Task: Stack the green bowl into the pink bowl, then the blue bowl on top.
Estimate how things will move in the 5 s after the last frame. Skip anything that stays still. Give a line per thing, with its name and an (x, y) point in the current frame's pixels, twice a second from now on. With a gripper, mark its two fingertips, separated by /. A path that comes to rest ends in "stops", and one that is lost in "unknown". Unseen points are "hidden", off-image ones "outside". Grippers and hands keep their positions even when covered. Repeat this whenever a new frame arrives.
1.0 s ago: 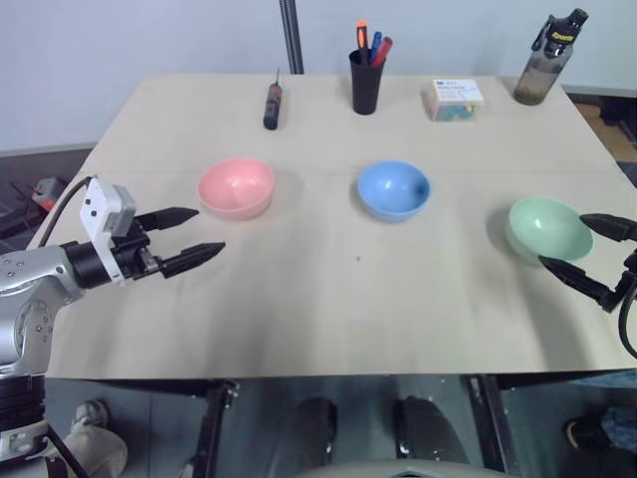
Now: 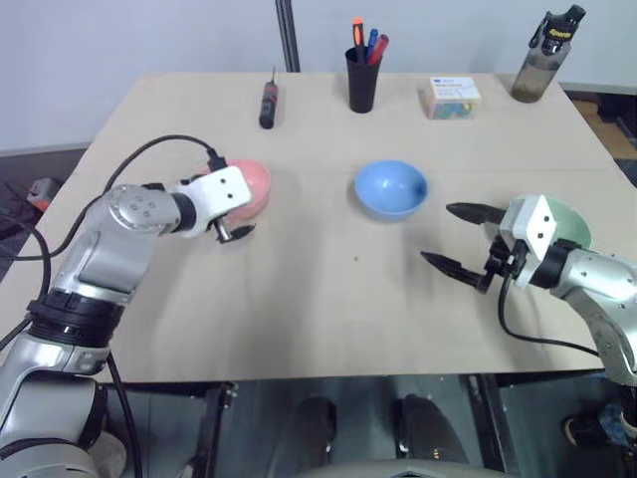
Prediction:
pink bowl: (234, 188) (273, 205) (323, 227) (360, 242) (360, 242) (360, 242) (360, 244) stops
green bowl: (548, 230) (548, 230) (548, 230) (548, 230) (551, 226) (553, 222) (447, 232) (360, 240) stops
blue bowl: (392, 189) (392, 189) (392, 189) (392, 189) (392, 189) (392, 189) (394, 188) (394, 185) (384, 184) (402, 174) (373, 164)
left gripper: (245, 204)/(256, 226) (282, 222)/(283, 252) (329, 244)/(322, 277) (367, 247)/(352, 294) (350, 214)/(350, 264) (335, 189)/(347, 240) (324, 199)/(336, 247) (314, 208)/(325, 254) (305, 211)/(317, 255) stops
right gripper: (446, 206)/(420, 252) (446, 209)/(418, 254) (453, 213)/(423, 256) (473, 211)/(438, 249) (503, 218)/(478, 241) (527, 223)/(509, 235) (442, 211)/(425, 239) (399, 178)/(383, 220) (402, 181)/(396, 219) (395, 204)/(393, 212) (381, 201)/(367, 217)

